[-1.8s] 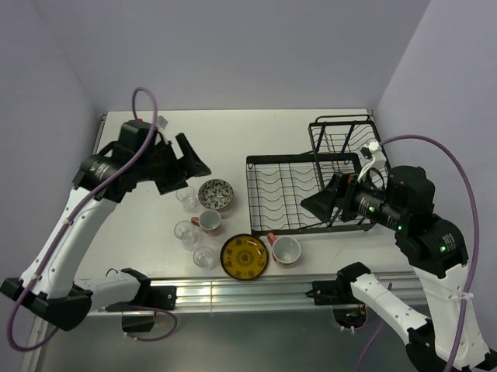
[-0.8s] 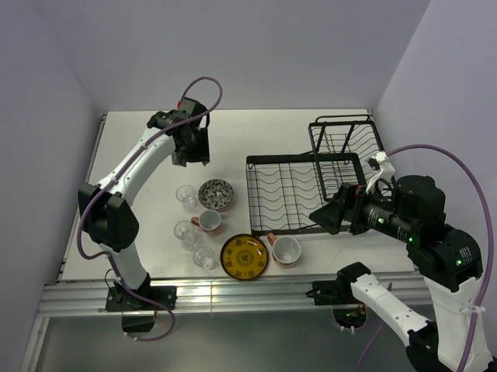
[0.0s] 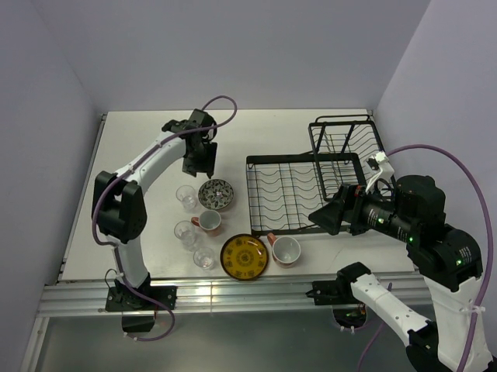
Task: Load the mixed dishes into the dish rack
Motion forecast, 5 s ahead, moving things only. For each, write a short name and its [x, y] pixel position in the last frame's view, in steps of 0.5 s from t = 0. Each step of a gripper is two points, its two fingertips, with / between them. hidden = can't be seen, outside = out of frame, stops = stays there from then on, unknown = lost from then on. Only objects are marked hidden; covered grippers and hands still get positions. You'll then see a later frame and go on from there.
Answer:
pink bowl with patterned interior: [216, 195] [218, 193] [221, 191] [229, 183] [236, 174] [243, 165] [250, 157] [255, 154] [260, 154] stops
robot's left gripper: [196, 175]/[210, 177] [200, 185]/[211, 187] [205, 188]/[207, 189] [205, 174]/[206, 174] [207, 158]/[207, 158] [229, 172]/[229, 172] [240, 164]/[240, 164] [244, 162]/[245, 162] [249, 163]/[249, 163] stops
robot's right gripper: [308, 212]/[330, 210] [308, 212]/[330, 210] [308, 211]/[329, 210] [308, 211]/[329, 210] [302, 193]/[324, 192] [277, 177]/[292, 178] [263, 166]/[280, 171] [261, 161]/[278, 166] [258, 157]/[274, 162] [260, 156]/[274, 161] [261, 156]/[273, 162]

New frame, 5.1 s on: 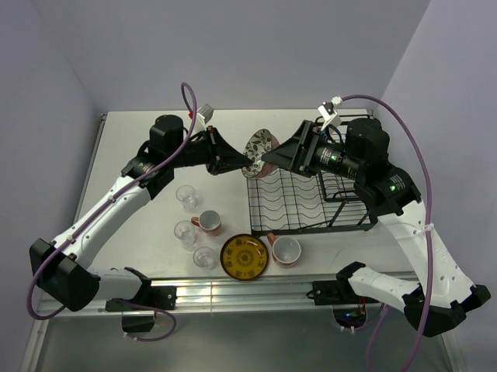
pink bowl with patterned interior: [262, 154] [260, 154] [264, 153] [267, 157] [265, 175] [274, 177] [293, 182] [305, 183] [308, 184] stops
robot's left gripper: [251, 163]/[251, 163] [250, 169]/[255, 161] [231, 174]/[243, 159] [196, 181]/[209, 166] [186, 187]/[201, 172] [184, 189]/[200, 175] [182, 194]/[198, 181] [184, 195]/[200, 182] [184, 197]/[200, 185] [179, 205]/[197, 195] [177, 209]/[197, 201]
robot's right gripper: [261, 156]/[273, 161] [260, 155]/[272, 161] [261, 152]/[278, 157] [252, 158]/[276, 158] [253, 177]/[275, 169] [261, 176]/[281, 167] [281, 184]/[299, 174] [290, 182]/[307, 173] [296, 184]/[312, 175] [295, 186]/[314, 175] [289, 186]/[309, 174]

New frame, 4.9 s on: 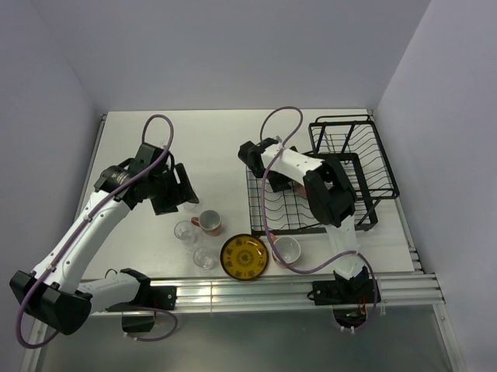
small pink mug: [209, 222] [209, 222] [209, 222] [209, 222] [210, 220] [220, 192] [233, 155] [240, 138] stops
robot's left gripper: [177, 209]/[197, 200] [177, 214]/[194, 209] [191, 212]/[203, 210] [195, 218]/[206, 216] [198, 217]/[200, 217] [206, 212]/[206, 212] [217, 159]/[217, 159] [228, 145]/[228, 145] [225, 141]/[225, 141] stops
robot's right gripper: [291, 186]/[311, 174] [273, 184]/[296, 173] [265, 168]/[295, 161] [271, 160]/[304, 154] [273, 162]/[306, 157] [264, 163]/[297, 158] [262, 159]/[286, 162] [253, 146]/[265, 154] [248, 135]/[258, 144] [245, 125]/[250, 133] [246, 125]/[250, 132]

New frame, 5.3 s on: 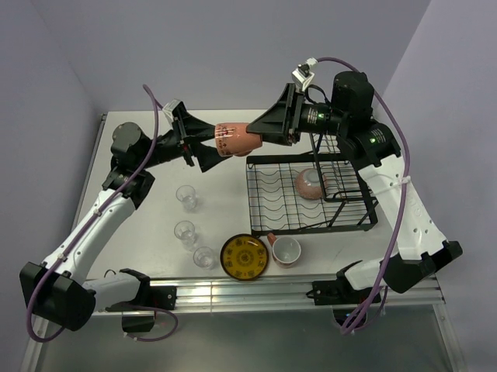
small pink mug: [238, 139] [243, 149] [262, 155] [271, 162] [276, 166] [286, 171] [285, 170] [286, 173] stops
robot's left gripper: [230, 153]/[224, 131] [219, 172]/[220, 146] [196, 179]/[207, 156] [206, 202]/[225, 188] [207, 210]/[228, 197] [206, 212]/[227, 200] [207, 213]/[228, 201] [216, 219]/[238, 210] [224, 226]/[247, 219] [245, 238]/[265, 236] [260, 252]/[278, 253]
robot's right gripper: [246, 128]/[251, 135] [249, 137]/[258, 143] [261, 144]/[277, 148] [264, 153]/[282, 151] [265, 160]/[282, 157] [276, 165]/[292, 162] [276, 164]/[292, 162] [276, 165]/[292, 163] [274, 167]/[294, 164] [271, 122]/[294, 123] [321, 115]/[347, 121]

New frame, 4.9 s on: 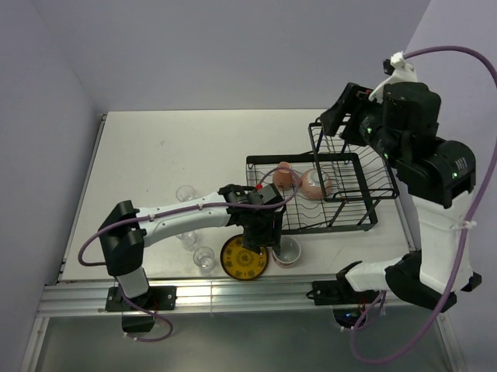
large pink floral mug: [286, 251] [283, 250] [286, 215] [233, 141] [224, 126] [219, 122] [216, 128] [216, 138] [233, 160] [268, 188] [291, 197]
robot's left gripper: [260, 251]/[278, 252] [272, 252]/[274, 252] [273, 216]/[274, 216] [220, 148]/[220, 148] [216, 132]/[216, 131] [214, 132]/[214, 132] [212, 137]/[212, 137] [213, 148]/[206, 132] [173, 177]/[184, 154] [207, 212]/[227, 204] [214, 222]/[233, 217]
robot's right gripper: [319, 113]/[345, 119] [323, 125]/[349, 130] [306, 128]/[330, 131] [262, 126]/[273, 130] [251, 120]/[256, 128] [247, 115]/[247, 126] [230, 117]/[231, 128] [228, 122]/[230, 132] [242, 146]/[255, 152] [266, 179]/[287, 177] [280, 188]/[301, 184]

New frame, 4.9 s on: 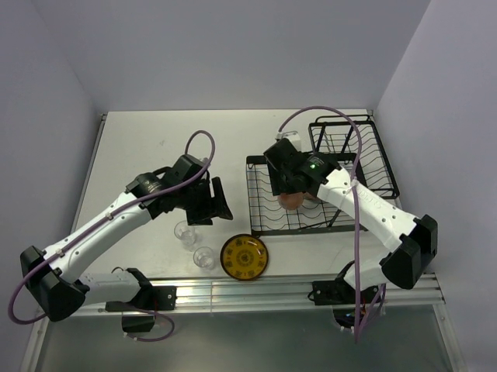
large pink floral mug: [290, 196] [291, 201] [290, 203] [288, 203] [289, 208] stops
clear drinking glass: hidden hidden hidden [187, 197] [187, 197] [187, 197] [187, 197] [187, 197] [187, 181] [210, 151] [214, 153]
robot's left gripper: [212, 222]/[231, 216] [216, 227]/[233, 222] [211, 230]/[231, 225] [184, 204]/[210, 192] [169, 199]/[195, 187] [169, 199]/[195, 188] [178, 190]/[199, 181] [188, 191]/[199, 187] [188, 176]/[188, 176] [207, 146]/[207, 146] [204, 148]/[204, 148]
robot's right gripper: [279, 187]/[300, 183] [278, 192]/[298, 187] [275, 194]/[295, 189] [275, 193]/[295, 190] [279, 199]/[303, 195] [281, 198]/[307, 192] [279, 175]/[307, 171] [284, 174]/[313, 170] [273, 169]/[302, 164] [239, 175]/[259, 171] [223, 163]/[237, 163]

